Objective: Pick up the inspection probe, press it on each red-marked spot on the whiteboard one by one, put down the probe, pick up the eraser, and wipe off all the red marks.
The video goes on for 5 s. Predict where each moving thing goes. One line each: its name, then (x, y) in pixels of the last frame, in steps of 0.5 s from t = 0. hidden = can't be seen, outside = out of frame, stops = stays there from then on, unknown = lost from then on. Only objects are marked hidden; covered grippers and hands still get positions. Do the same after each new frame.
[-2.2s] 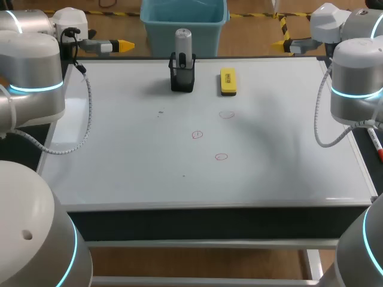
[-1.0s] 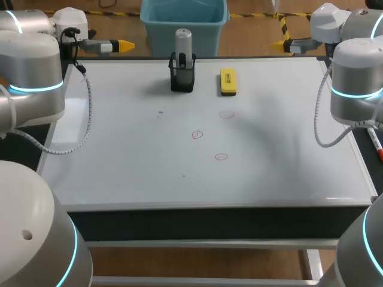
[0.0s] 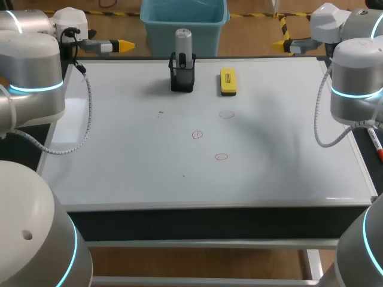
robot's left gripper: (112, 38) (112, 38) (117, 38) (130, 42) (144, 47) (159, 42) (172, 42) (182, 40) (193, 44) (195, 45) (196, 46)

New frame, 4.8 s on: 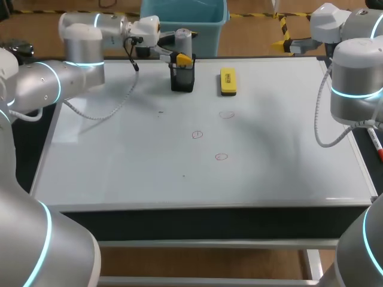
gray inspection probe: (184, 58) (186, 59) (185, 55) (183, 45) (179, 32) (164, 31) (144, 42) (133, 54) (133, 61) stops
robot's left gripper: (195, 46) (196, 47) (194, 43) (191, 32) (188, 17) (173, 18) (154, 29) (142, 40) (141, 47) stops
robot's right gripper: (290, 32) (290, 32) (290, 32) (290, 32) (290, 32) (290, 32) (290, 32) (290, 32) (290, 32) (290, 32) (261, 23)

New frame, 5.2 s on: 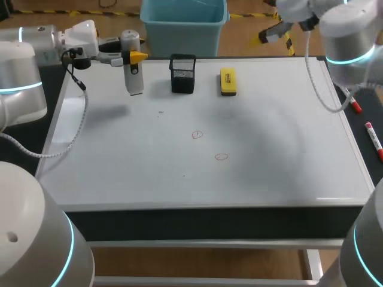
robot's right gripper: (256, 22) (244, 32) (248, 48) (247, 46) (241, 53) (237, 69) (240, 74) (234, 76) (232, 79) (232, 82) (231, 82)

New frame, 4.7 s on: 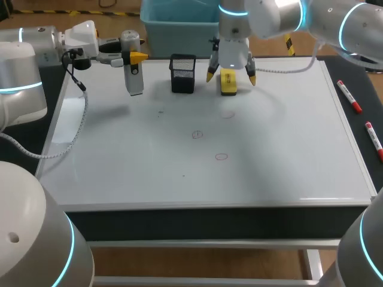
gray inspection probe: (133, 62) (133, 62) (133, 62) (133, 62) (133, 62) (133, 62) (133, 62) (133, 62) (136, 63) (154, 72) (176, 90)
yellow whiteboard eraser: (228, 82) (230, 80) (236, 74) (258, 78) (276, 83) (283, 86) (284, 87) stops
robot's left gripper: (141, 47) (141, 47) (141, 47) (141, 47) (141, 47) (141, 47) (141, 47) (141, 47) (144, 49) (163, 57) (186, 76)
robot's right gripper: (232, 83) (231, 80) (238, 74) (259, 78) (279, 83) (287, 87) stops

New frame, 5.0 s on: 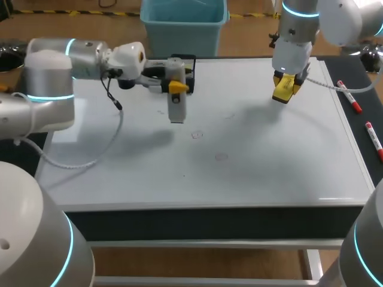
gray inspection probe: (176, 90) (191, 97) (195, 100) (199, 103) (200, 106) (200, 106) (200, 105) (189, 91) (163, 79) (146, 69) (139, 62)
yellow whiteboard eraser: (285, 88) (285, 88) (285, 88) (285, 88) (285, 88) (285, 88) (285, 88) (285, 88) (285, 88) (285, 88) (274, 91)
robot's left gripper: (186, 76) (202, 84) (209, 89) (210, 91) (210, 94) (210, 96) (211, 97) (201, 77) (170, 65) (150, 52) (146, 48)

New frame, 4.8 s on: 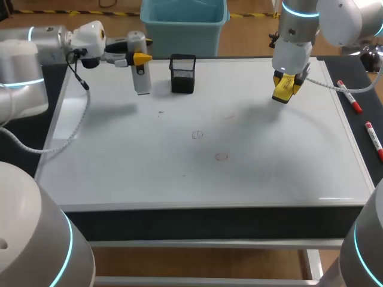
yellow whiteboard eraser: (285, 88) (257, 96) (229, 104) (208, 113) (197, 122) (191, 129) (194, 131) (203, 130) (218, 115) (251, 101) (277, 95)
robot's right gripper: (287, 88) (285, 87) (234, 99) (201, 114) (192, 122) (192, 128) (194, 131) (205, 129) (218, 114) (253, 99) (284, 95)

